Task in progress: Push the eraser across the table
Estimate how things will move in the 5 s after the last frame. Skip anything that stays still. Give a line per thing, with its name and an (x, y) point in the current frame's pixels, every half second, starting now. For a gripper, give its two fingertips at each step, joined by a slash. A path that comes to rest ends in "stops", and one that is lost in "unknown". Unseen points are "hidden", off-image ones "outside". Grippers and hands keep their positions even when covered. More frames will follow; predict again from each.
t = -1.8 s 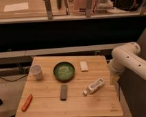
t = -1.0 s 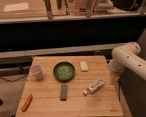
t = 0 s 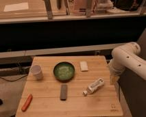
robot's right gripper: (113, 85)/(108, 69) (113, 85)/(108, 69) (113, 85)/(108, 69) (113, 85)/(108, 69) (113, 85)/(108, 69) (113, 85)/(108, 69) (112, 85)/(108, 69) (104, 87)/(99, 71) (97, 90)/(91, 73) (92, 94)/(85, 78) (90, 96)/(82, 81)

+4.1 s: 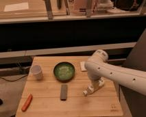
robot's right gripper: (96, 90)/(89, 74) (91, 94)/(84, 79) (90, 97)/(82, 81) (89, 97)/(80, 82) (88, 98)/(80, 83) (87, 96)/(82, 86) (85, 91)/(84, 90) (84, 92)/(83, 91) (82, 92)/(81, 91) (81, 92)/(81, 91) (81, 93)/(78, 89)

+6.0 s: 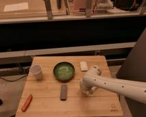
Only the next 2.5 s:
robot's right gripper: (83, 92)/(81, 88) (81, 90)/(80, 90) (78, 90)/(77, 90) (75, 90)/(74, 89) (70, 91)/(70, 90) (65, 93)/(65, 92)

